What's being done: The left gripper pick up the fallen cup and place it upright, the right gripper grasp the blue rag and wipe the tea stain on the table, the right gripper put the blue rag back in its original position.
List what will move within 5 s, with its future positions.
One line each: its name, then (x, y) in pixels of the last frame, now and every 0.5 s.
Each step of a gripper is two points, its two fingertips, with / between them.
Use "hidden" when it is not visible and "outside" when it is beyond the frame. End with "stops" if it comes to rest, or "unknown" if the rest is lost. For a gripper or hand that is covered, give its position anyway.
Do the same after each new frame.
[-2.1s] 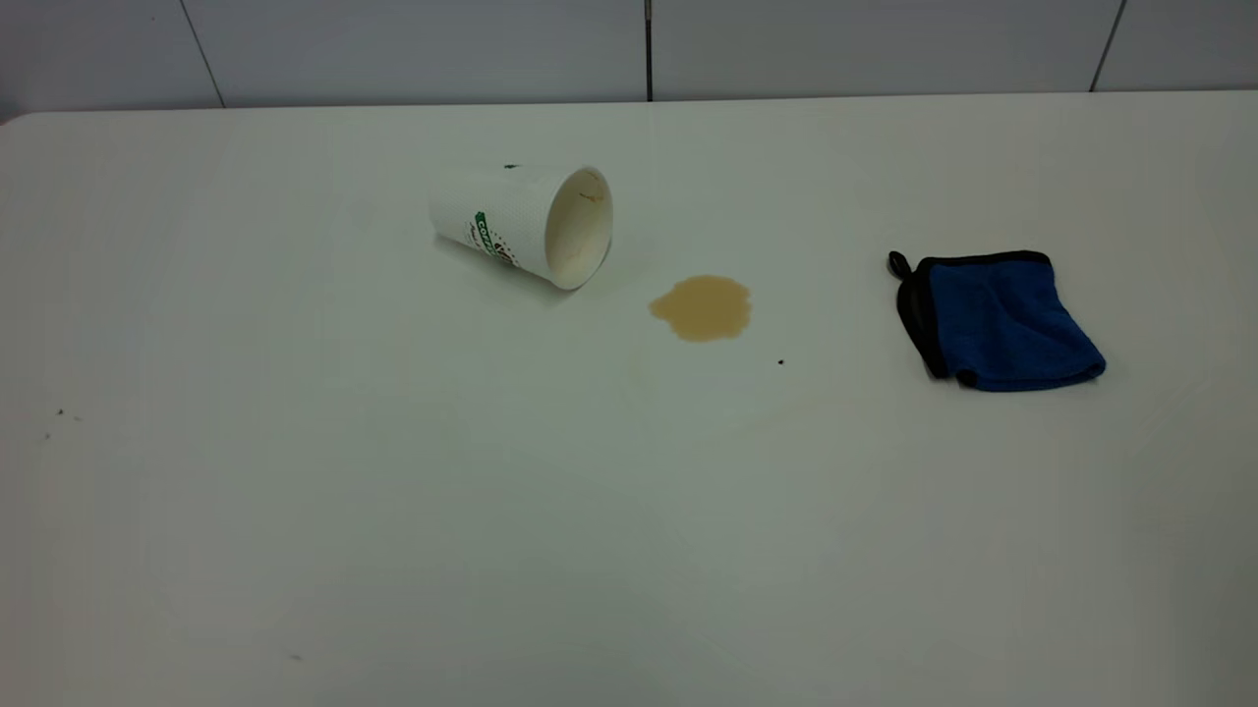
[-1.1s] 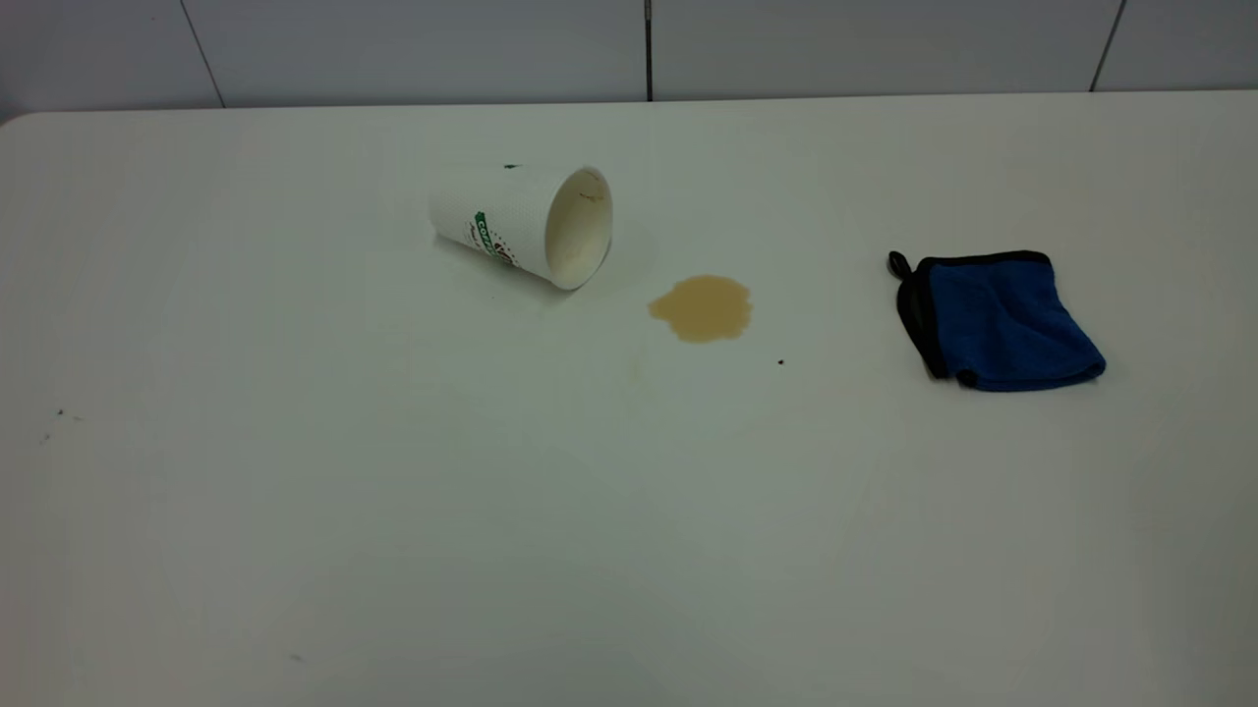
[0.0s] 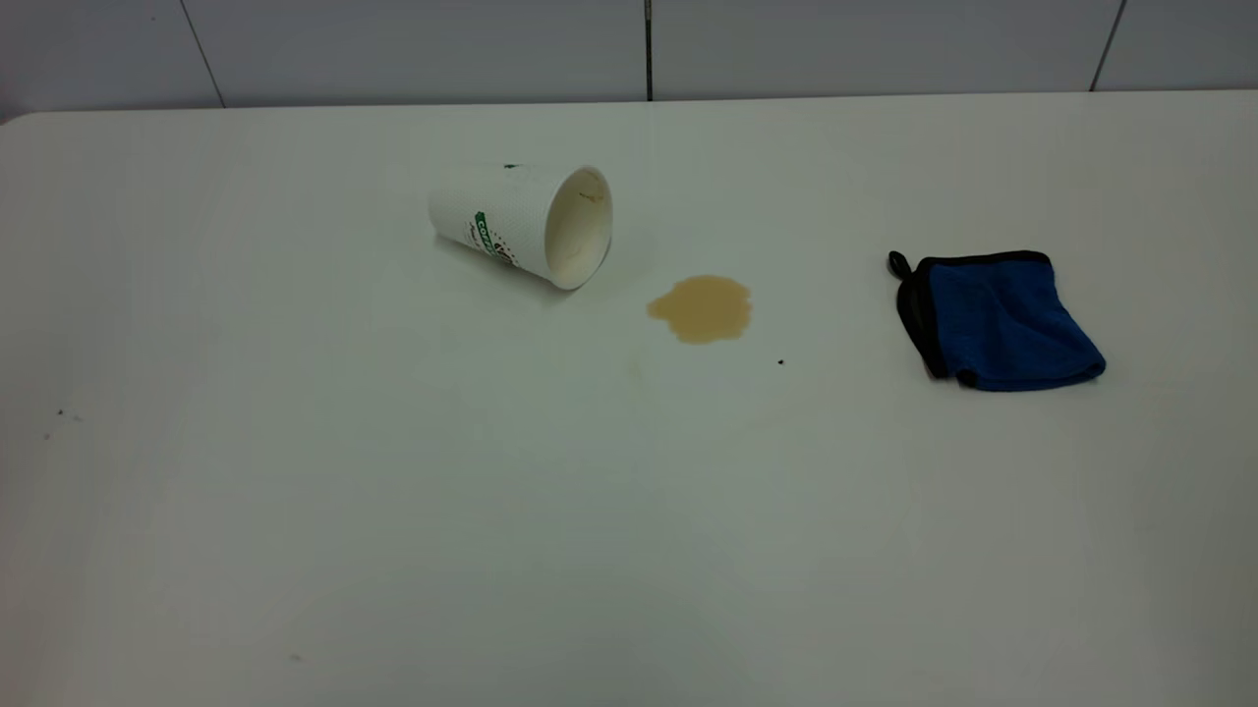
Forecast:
white paper cup: (523, 226) (523, 226) (523, 226) (523, 226) (523, 226) (520, 222) (507, 200) (548, 189) (499, 207) (507, 226) (507, 226)
robot's left gripper: outside outside (393, 92)/(471, 114) (528, 102)/(596, 148) (513, 133)/(578, 180) (504, 152)/(561, 202) (490, 149)/(494, 153) (503, 155)/(504, 156) (451, 185)/(452, 185) (463, 218)/(482, 220) (422, 81)/(494, 82)

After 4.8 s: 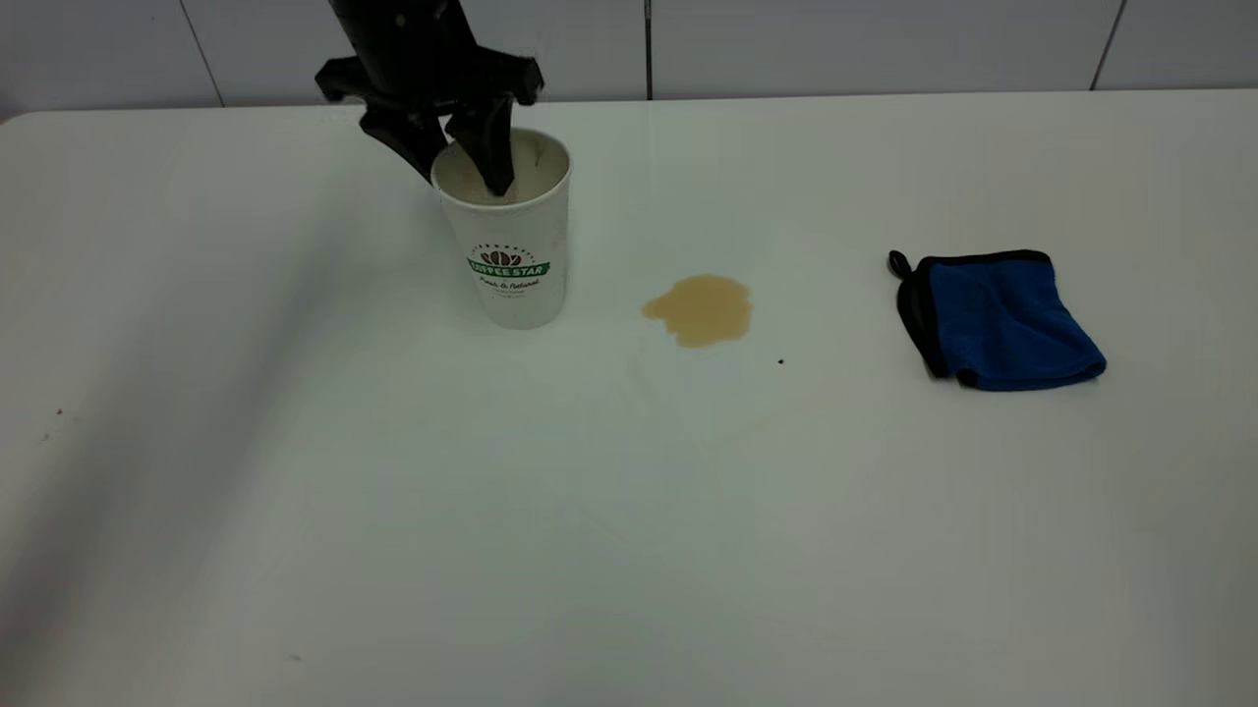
robot's left gripper: (450, 179)/(505, 183) outside outside outside outside outside outside stops
robot's right gripper: outside outside outside outside outside outside outside outside outside outside (1049, 255)/(1143, 238)

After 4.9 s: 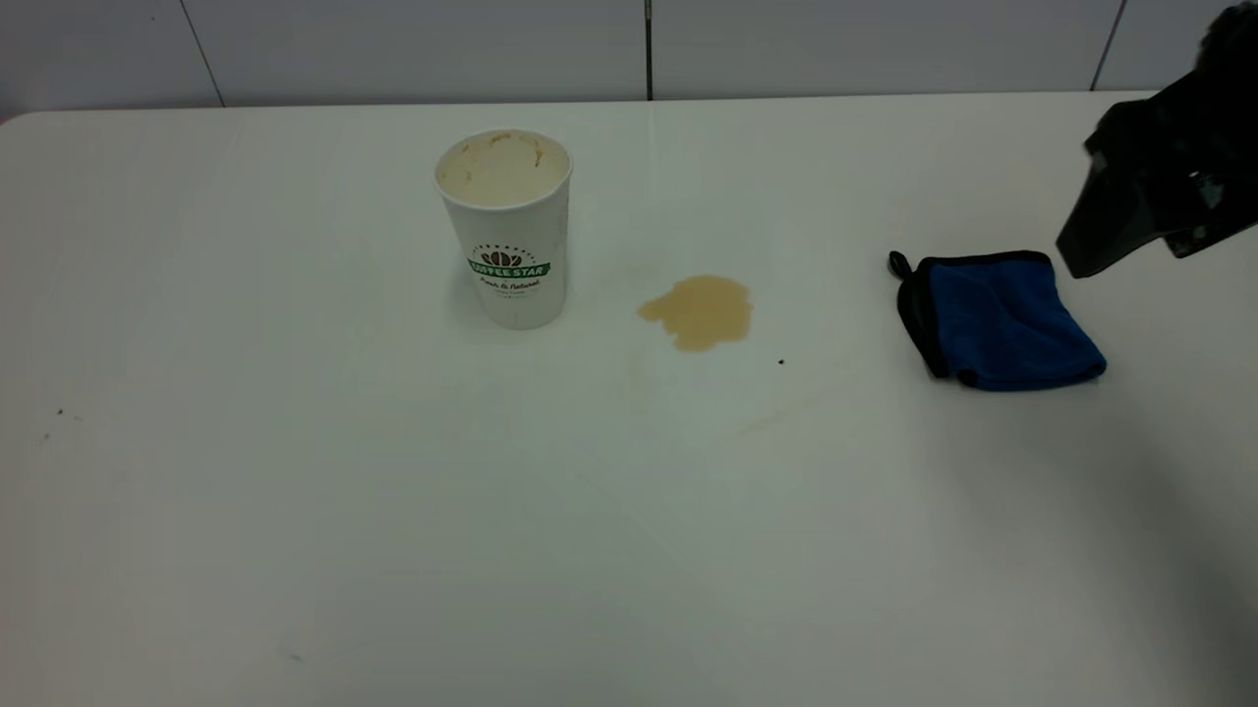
blue rag: (995, 322) (995, 322) (995, 322) (871, 324) (747, 327) (730, 333) (793, 350) (679, 382) (818, 364) (942, 339) (1003, 322)
robot's right gripper: (1076, 251)/(1174, 234) (1004, 290)/(1079, 275) (973, 329)/(1030, 313) (908, 290)/(914, 287) (733, 274)/(739, 271) (696, 382)/(702, 378) (850, 298)/(857, 294) (686, 360)/(692, 355) (758, 404)/(765, 400) (1016, 330)/(1026, 329) (972, 233)/(1043, 228)

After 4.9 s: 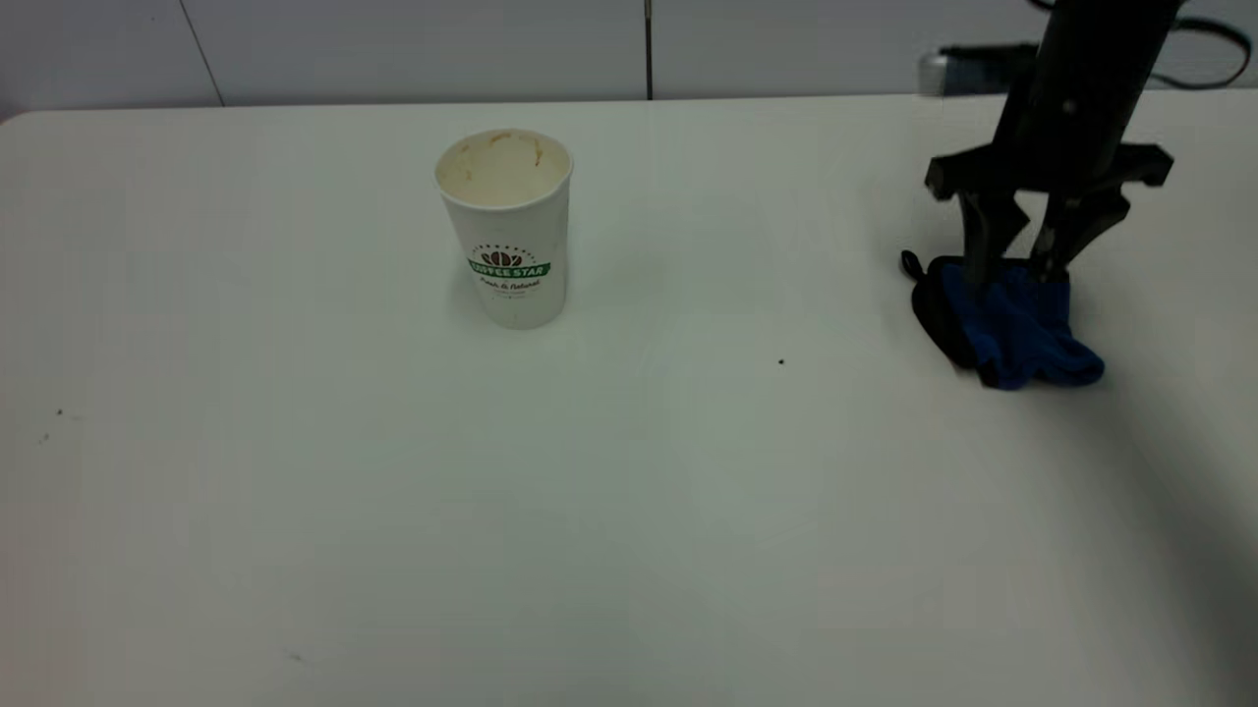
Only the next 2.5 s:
robot's right gripper: (974, 282)/(1034, 277) outside outside outside outside outside

